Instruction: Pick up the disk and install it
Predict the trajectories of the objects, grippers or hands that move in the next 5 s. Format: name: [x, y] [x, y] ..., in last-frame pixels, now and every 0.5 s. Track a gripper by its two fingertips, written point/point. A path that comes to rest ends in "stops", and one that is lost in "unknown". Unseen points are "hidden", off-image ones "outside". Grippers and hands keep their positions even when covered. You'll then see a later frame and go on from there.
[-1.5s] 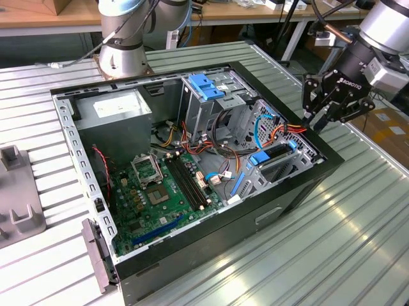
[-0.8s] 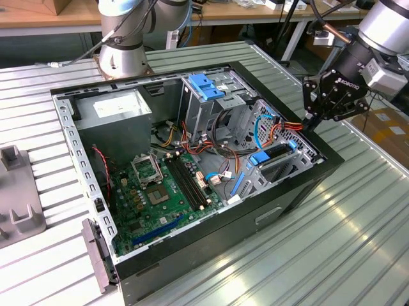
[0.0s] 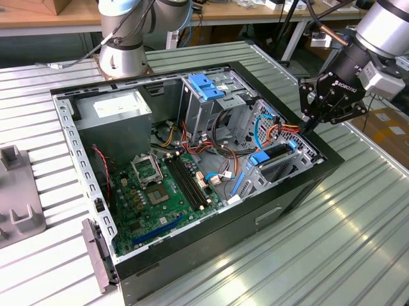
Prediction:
black SATA power connector with coloured wires: [302, 131] [301, 131] [300, 131] [299, 131] [299, 131] [298, 131] [296, 131] [295, 131] stops
gripper: [302, 128]/[305, 129] [301, 128]/[305, 130] [301, 128]/[304, 130] [300, 128]/[304, 130] [299, 128]/[303, 130] [298, 128]/[301, 130] [296, 128]/[300, 130] [295, 129]/[298, 131] stops

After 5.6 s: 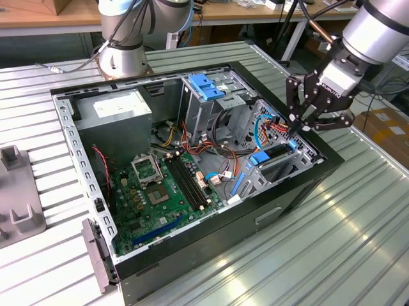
black SATA power connector with coloured wires: [290, 131] [289, 132] [288, 132] [287, 132] [286, 133] [285, 133] [284, 133] stops

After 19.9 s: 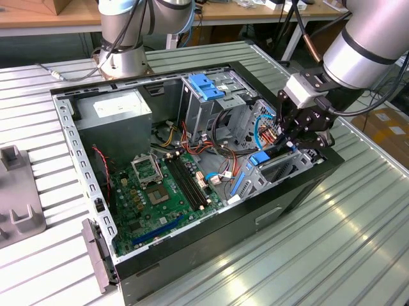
gripper: [280, 144]/[283, 147] [278, 142]/[285, 150] [279, 140]/[285, 149] [280, 137]/[286, 146] [281, 135]/[287, 144] [283, 137]/[285, 140] [285, 138]/[285, 138] [289, 136]/[289, 136] [292, 134]/[292, 134] stops

